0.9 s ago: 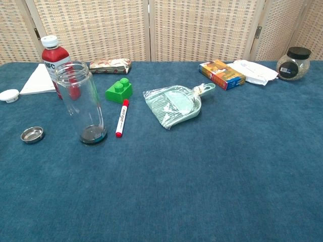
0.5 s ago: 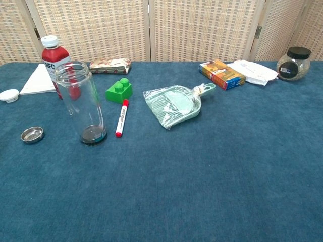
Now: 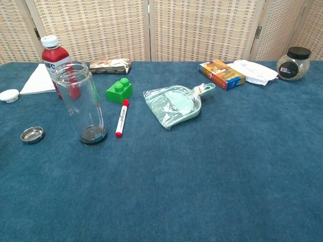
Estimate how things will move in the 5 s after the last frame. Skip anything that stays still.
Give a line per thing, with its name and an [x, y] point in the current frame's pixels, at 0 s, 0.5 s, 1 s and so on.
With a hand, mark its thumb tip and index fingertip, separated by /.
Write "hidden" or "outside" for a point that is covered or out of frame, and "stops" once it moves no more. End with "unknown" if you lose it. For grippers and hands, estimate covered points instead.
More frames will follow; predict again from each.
round metal tea strainer: [32, 135] [32, 135] [32, 135] [32, 135] [31, 135] [24, 124] [15, 90] [23, 54] [53, 49] [73, 61] [72, 65]
left robot hand: outside outside [25, 135]/[31, 126] [27, 136]/[29, 131] [29, 133]/[27, 129] [21, 119]/[19, 116] [13, 83]/[9, 80] [20, 46]/[16, 42] [52, 39]/[48, 35] [72, 53]/[68, 49] [72, 58]/[68, 54]

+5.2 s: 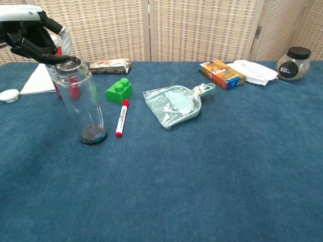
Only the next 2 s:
round metal tea strainer: [68, 66] [69, 67] [71, 70] [73, 77] [73, 77]
left robot hand: [69, 58]/[66, 54] [66, 59]/[66, 56] [64, 48]/[75, 52] [52, 34]/[68, 41] [27, 35]/[43, 37]

